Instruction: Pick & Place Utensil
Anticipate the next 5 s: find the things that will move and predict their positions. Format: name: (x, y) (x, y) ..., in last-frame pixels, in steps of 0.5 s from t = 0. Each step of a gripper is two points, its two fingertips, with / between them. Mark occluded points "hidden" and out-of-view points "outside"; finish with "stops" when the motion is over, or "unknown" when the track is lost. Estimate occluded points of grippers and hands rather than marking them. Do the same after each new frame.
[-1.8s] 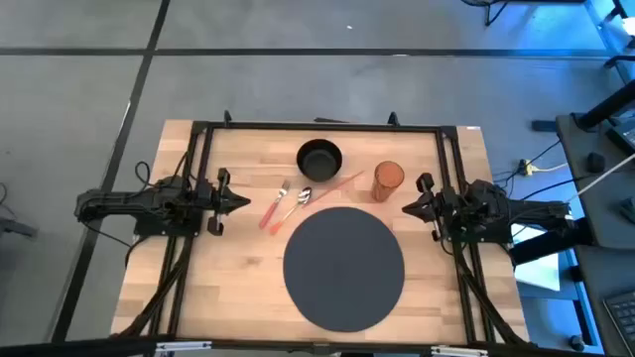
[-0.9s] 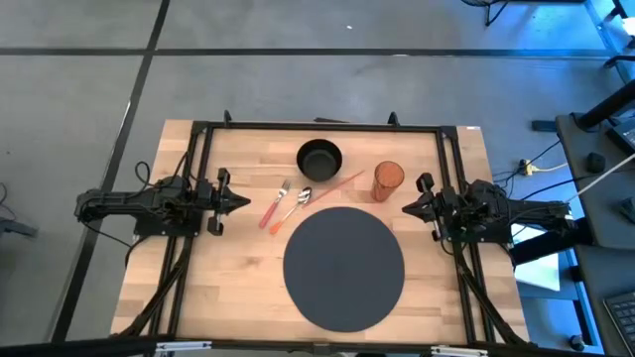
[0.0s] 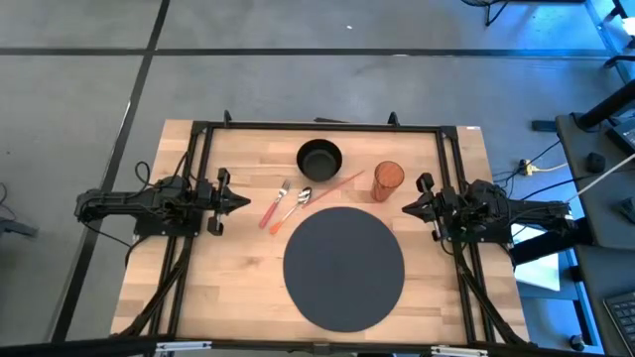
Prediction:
robot's left gripper: (250, 202)/(250, 202) (250, 201)/(250, 202) (250, 202)/(250, 202) (250, 202)/(250, 202) (241, 192)/(241, 192) (232, 186)/(232, 187) (236, 163)/(236, 163) stops
robot's right gripper: (404, 210)/(404, 209) (404, 210)/(404, 209) (404, 210)/(404, 209) (404, 210)/(404, 209) (404, 210)/(404, 209) (404, 210)/(404, 209) (407, 197)/(407, 195) (414, 157)/(415, 155) (408, 132)/(408, 131) (394, 152)/(398, 147) (398, 161)/(408, 150)

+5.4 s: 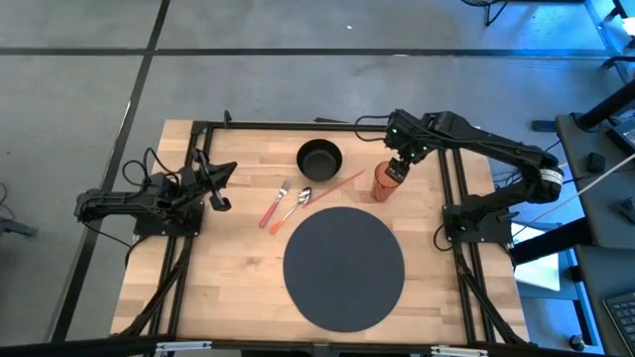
orange plastic cup: (387, 181) (387, 181) (387, 181) (386, 180) (385, 179) (390, 203) (388, 224) (388, 229) stops
robot's right gripper: (391, 166)/(399, 155) (388, 169)/(397, 158) (388, 171)/(395, 161) (390, 166)/(391, 166) (389, 160)/(390, 160) (393, 188)/(393, 188) (388, 210)/(388, 210) (385, 216)/(385, 216) (386, 216)/(386, 213) (387, 218)/(387, 213) (381, 207)/(381, 202)

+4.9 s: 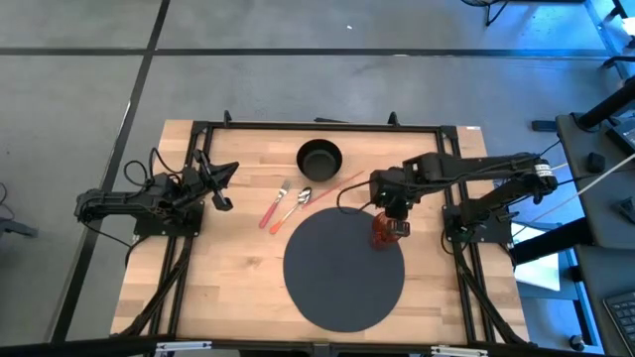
robot's right gripper: (384, 214)/(384, 208) (380, 181)/(381, 175) (376, 165)/(376, 165) (381, 152)/(381, 152) (377, 157)/(377, 157) (372, 152)/(372, 152) (377, 151)/(377, 151) (366, 150)/(366, 150) (350, 167)/(350, 167) (349, 180)/(349, 177) (347, 183)/(346, 176)

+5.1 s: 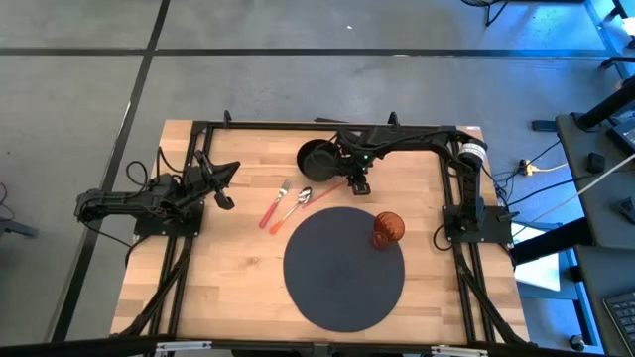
pink straw: (333, 188) (333, 187) (332, 186) (331, 187) (328, 186) (320, 181) (341, 177) (370, 169) (380, 169) (384, 177) (392, 186)
robot's right gripper: (347, 184)/(345, 176) (344, 183)/(343, 176) (345, 187)/(344, 181) (345, 183)/(345, 183) (345, 178)/(345, 178) (339, 184)/(339, 184) (356, 179)/(356, 179) (392, 165)/(392, 165) (396, 160)/(396, 160) (395, 160)/(395, 160) (409, 176)/(409, 176)

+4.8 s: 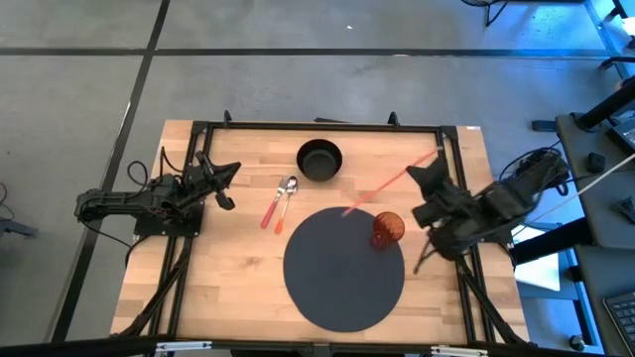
pink straw: (392, 180) (393, 195) (398, 212) (394, 222) (385, 222) (376, 221) (372, 218) (347, 231) (330, 244) (325, 247) (325, 247)
robot's left gripper: (241, 164)/(241, 164) (241, 164)/(241, 164) (241, 164)/(241, 164) (241, 164)/(241, 164) (240, 162)/(240, 162) (241, 163)/(241, 163) (240, 163)/(240, 163) (240, 162)/(240, 162) (240, 162)/(240, 162) (260, 182)/(260, 182) (298, 204)/(300, 209)
robot's right gripper: (408, 167)/(408, 167) (413, 184)/(413, 184) (405, 210)/(405, 210) (397, 222)/(397, 222) (391, 223)/(391, 223) (379, 223)/(379, 223) (378, 223)/(378, 221) (378, 225)/(378, 217) (377, 219)/(379, 207) (386, 211)/(389, 198) (405, 196)/(406, 189)

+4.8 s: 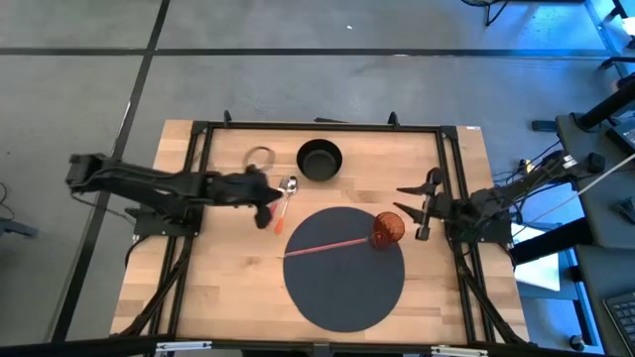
orange plastic cup: (387, 230) (387, 230) (387, 230) (387, 230) (389, 229) (387, 231) (392, 242) (408, 275) (396, 298) (384, 315) (375, 327)
pink straw: (325, 247) (325, 247) (325, 247) (325, 247) (326, 246) (326, 245) (325, 243) (321, 234) stops
round dark gray placemat: (343, 269) (343, 269) (343, 269) (343, 269) (344, 269) (343, 270) (340, 270) (336, 259) stops
robot's left gripper: (284, 195)/(285, 196) (309, 220)/(312, 232) (320, 237)/(322, 250) (341, 234)/(343, 247) (343, 233)/(344, 246) (343, 240)/(343, 245) (342, 245)/(342, 246) (339, 234)/(339, 235) (338, 234)/(338, 235) (333, 227)/(334, 234) (334, 222)/(335, 236)
robot's right gripper: (395, 201)/(398, 188) (413, 189)/(414, 188) (413, 189)/(413, 189) (413, 190)/(413, 189) (413, 190)/(413, 189) (413, 190)/(413, 189) (413, 190)/(413, 189) (413, 190)/(413, 189) (413, 190)/(413, 189) (413, 186)/(413, 185) (414, 181)/(414, 180)

